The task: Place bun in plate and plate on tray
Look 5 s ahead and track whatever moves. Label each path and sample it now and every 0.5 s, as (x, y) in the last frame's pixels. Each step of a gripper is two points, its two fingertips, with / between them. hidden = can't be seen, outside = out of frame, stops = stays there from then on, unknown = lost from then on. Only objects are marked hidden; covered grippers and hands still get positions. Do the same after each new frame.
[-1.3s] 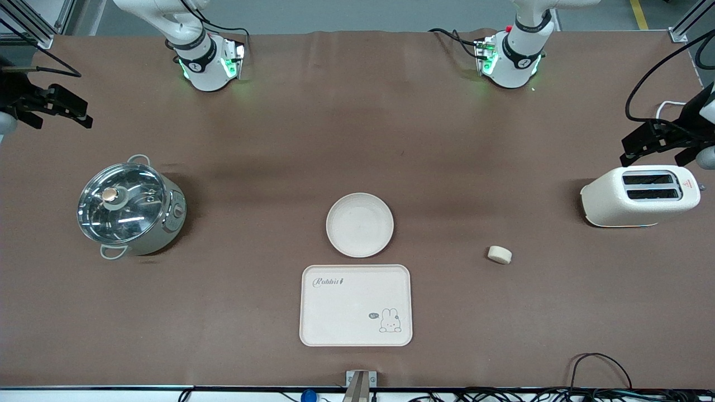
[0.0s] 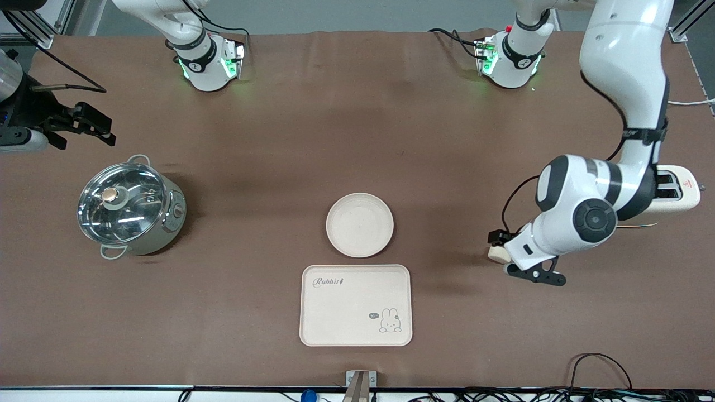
small white bun: (499, 255) (499, 255) (499, 255) (494, 258) hidden hidden hidden hidden (372, 223) stops
robot's left gripper: (495, 243)/(528, 250) (486, 249)/(516, 256) (487, 250)/(511, 256) (492, 254)/(499, 256) (433, 239)/(439, 240) (382, 215)/(390, 214) (369, 220)/(389, 215) (394, 237)/(427, 234) (503, 242)/(542, 239) (570, 210)/(615, 208) (611, 156)/(662, 154)
robot's right gripper: (68, 146)/(113, 142) (82, 164)/(125, 160) (100, 167)/(142, 162) (121, 175)/(160, 170) (164, 197)/(201, 195) (242, 228)/(273, 229) (279, 229)/(307, 232) (299, 223)/(326, 226) (305, 224)/(332, 227) (313, 225)/(334, 227) (324, 225)/(334, 226)

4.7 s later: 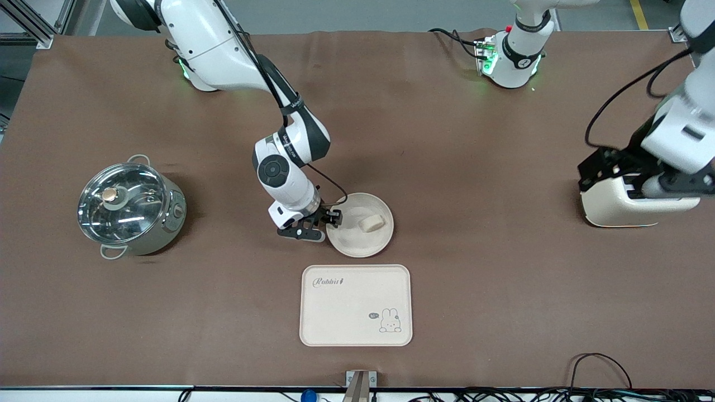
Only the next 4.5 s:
small white bun: (372, 223) (373, 226) (378, 234) (370, 270) (365, 302) stops
round cream plate: (360, 224) (361, 228) (365, 235) (355, 271) (350, 303) stops
robot's left gripper: (583, 188)/(632, 187) (603, 155)/(653, 153) (599, 157)/(648, 157) stops
robot's right gripper: (318, 223)/(336, 225) (329, 226)/(331, 226) (332, 232)/(334, 232) (321, 264)/(323, 264) (318, 296)/(319, 296) (319, 297)/(320, 298) (311, 301)/(324, 304) (293, 290)/(321, 297) (239, 250)/(270, 257) (145, 186)/(181, 196)

